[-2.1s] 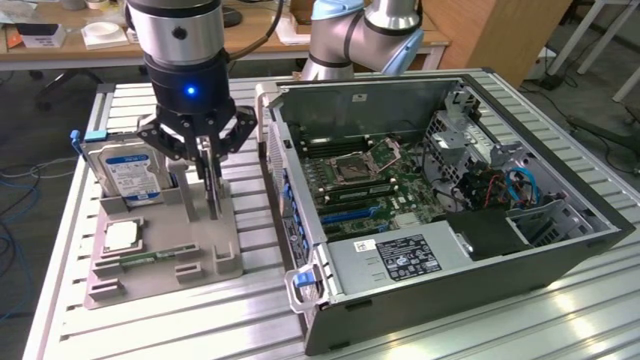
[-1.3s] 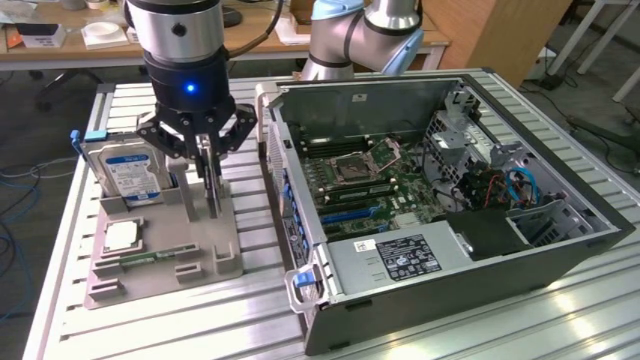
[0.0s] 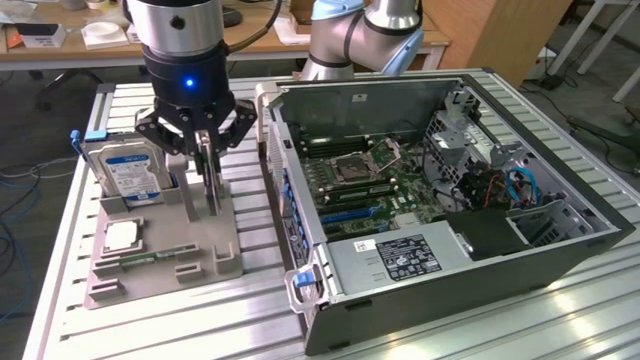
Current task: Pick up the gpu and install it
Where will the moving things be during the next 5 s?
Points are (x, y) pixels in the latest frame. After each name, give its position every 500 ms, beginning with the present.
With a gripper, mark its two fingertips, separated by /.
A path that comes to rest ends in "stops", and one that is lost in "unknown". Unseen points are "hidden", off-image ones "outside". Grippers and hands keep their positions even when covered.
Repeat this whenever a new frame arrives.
graphics card: (209, 170) (209, 169) (209, 167) (208, 166) (208, 164) (208, 163) (208, 162) (208, 161) stops

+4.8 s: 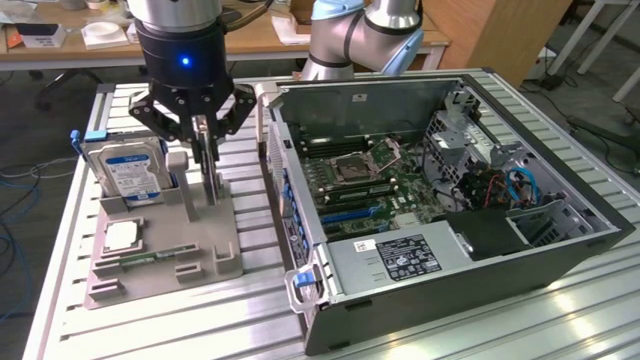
graphics card: (207, 158) (206, 153) (205, 149) (205, 147) (205, 145) (204, 142) (204, 141) (204, 140) (204, 138) stops
gripper: (214, 161)/(201, 162) (213, 154)/(199, 156) (212, 152)/(199, 154) (212, 150)/(198, 152) (212, 148)/(198, 150) (211, 146)/(198, 148) (211, 145)/(197, 146) (211, 143)/(197, 145) stops

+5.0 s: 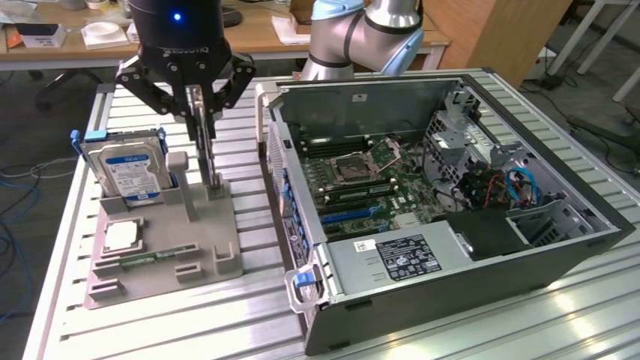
graphics card: (203, 134) (202, 131) (202, 129) (202, 126) (201, 123) (201, 120) (200, 115) (199, 111) (200, 108) (203, 107) (205, 107)
gripper: (210, 139)/(196, 141) (210, 137)/(196, 139) (209, 135)/(195, 137) (209, 133)/(195, 134) (208, 130)/(194, 131) (208, 126)/(193, 127) (207, 121)/(192, 123) (206, 118)/(191, 119) (206, 115)/(191, 117) (209, 114)/(194, 115) (213, 113)/(198, 115)

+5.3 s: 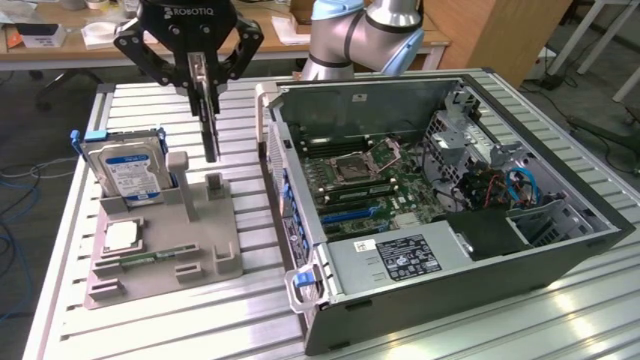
graphics card: (206, 107) (207, 110) (209, 111) (213, 111) (232, 110) (235, 110) (237, 110) (239, 109) stops
gripper: (214, 115)/(199, 117) (215, 121)/(199, 122) (216, 121)/(201, 122) (219, 120)/(204, 122) (220, 120)/(205, 122) (239, 118)/(225, 120) (241, 118)/(226, 120) (243, 118)/(228, 120) stops

